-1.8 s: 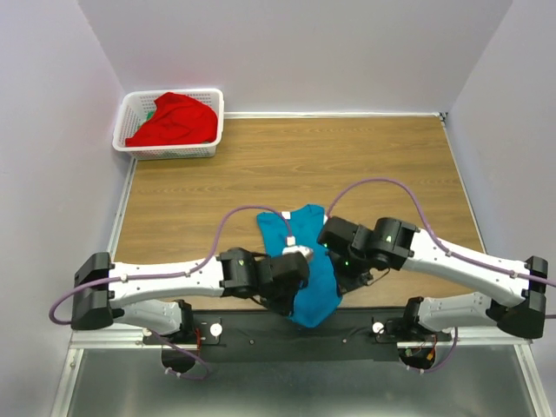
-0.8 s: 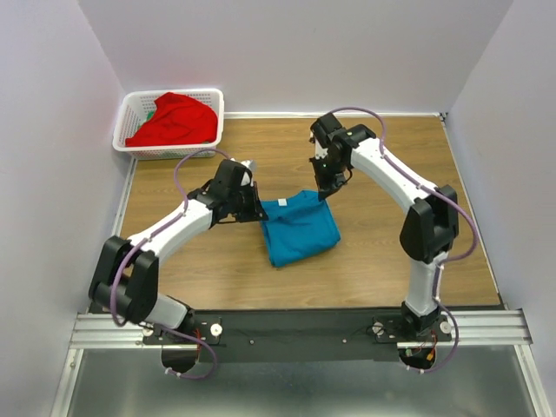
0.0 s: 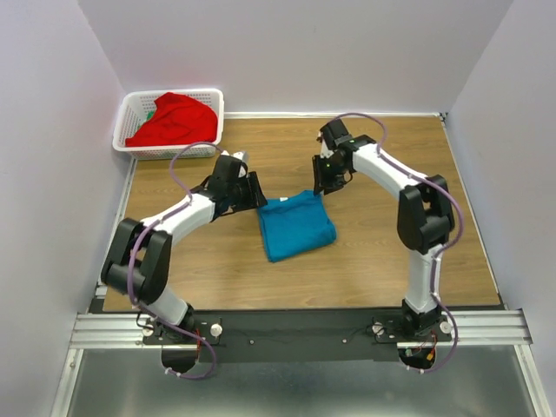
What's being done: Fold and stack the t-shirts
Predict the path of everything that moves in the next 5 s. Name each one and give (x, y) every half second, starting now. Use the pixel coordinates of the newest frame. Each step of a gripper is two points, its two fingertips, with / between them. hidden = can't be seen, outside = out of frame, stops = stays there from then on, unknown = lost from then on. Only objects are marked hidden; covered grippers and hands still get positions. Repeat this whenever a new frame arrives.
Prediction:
robot's left gripper: (253, 203)/(266, 201) (274, 208)/(278, 208) (273, 203)/(273, 203) (265, 192)/(271, 190) (271, 204)/(276, 202) (262, 191)/(271, 187) (250, 177)/(266, 175) (235, 195)/(252, 193) (232, 202)/(250, 199) (241, 212)/(259, 209) (255, 216)/(273, 214)
robot's right gripper: (316, 194)/(324, 194) (311, 191)/(317, 192) (299, 197)/(303, 199) (310, 177)/(313, 181) (297, 187)/(301, 192) (312, 181)/(315, 187) (304, 215)/(308, 223) (312, 222)/(314, 231) (282, 229)/(286, 238) (283, 219)/(290, 225) (310, 231)/(319, 238)

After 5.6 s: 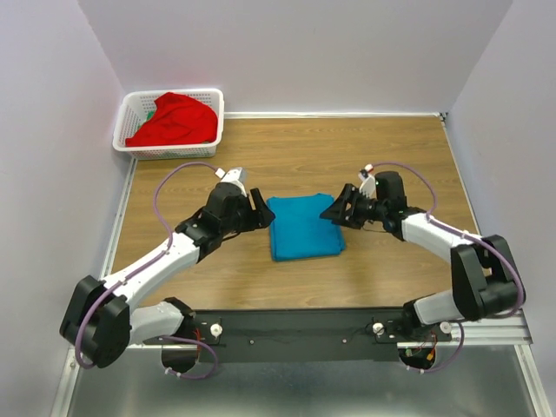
blue t-shirt: (305, 227) (305, 227) (305, 227) (274, 219) (222, 207) (170, 195) (161, 194) (158, 194) stops
robot's left gripper: (256, 218)/(274, 215) (267, 227)/(278, 227) (270, 230)/(278, 230) (247, 218)/(247, 218) (176, 199)/(176, 199) (140, 186)/(140, 186) (128, 185)/(132, 185) (142, 184)/(155, 183) (205, 200)/(217, 198) (195, 204)/(207, 202) (181, 209)/(194, 207)
robot's right gripper: (321, 215)/(332, 221) (343, 209)/(361, 213) (348, 214)/(368, 217) (349, 213)/(369, 215) (349, 214)/(369, 215) (347, 214)/(367, 217) (346, 213)/(365, 216) (346, 212)/(366, 215) (349, 211)/(369, 213) stops

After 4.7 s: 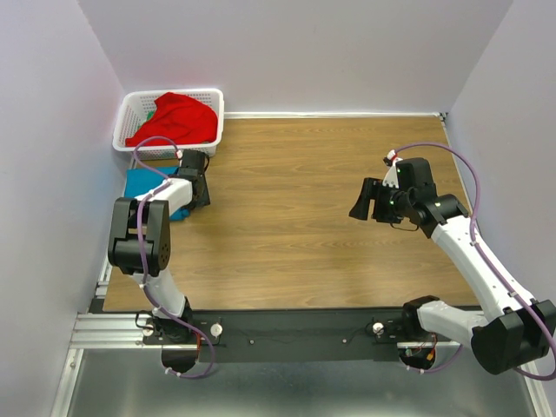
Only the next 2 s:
robot's left gripper: (189, 206)/(201, 204) (179, 211)/(192, 209) (212, 184)/(230, 183) (135, 189)/(164, 182) (118, 214)/(146, 202)
robot's right gripper: (352, 213)/(372, 215) (353, 213)/(373, 216) (366, 196)/(389, 199) (414, 183)/(447, 193) (448, 199)/(479, 214)

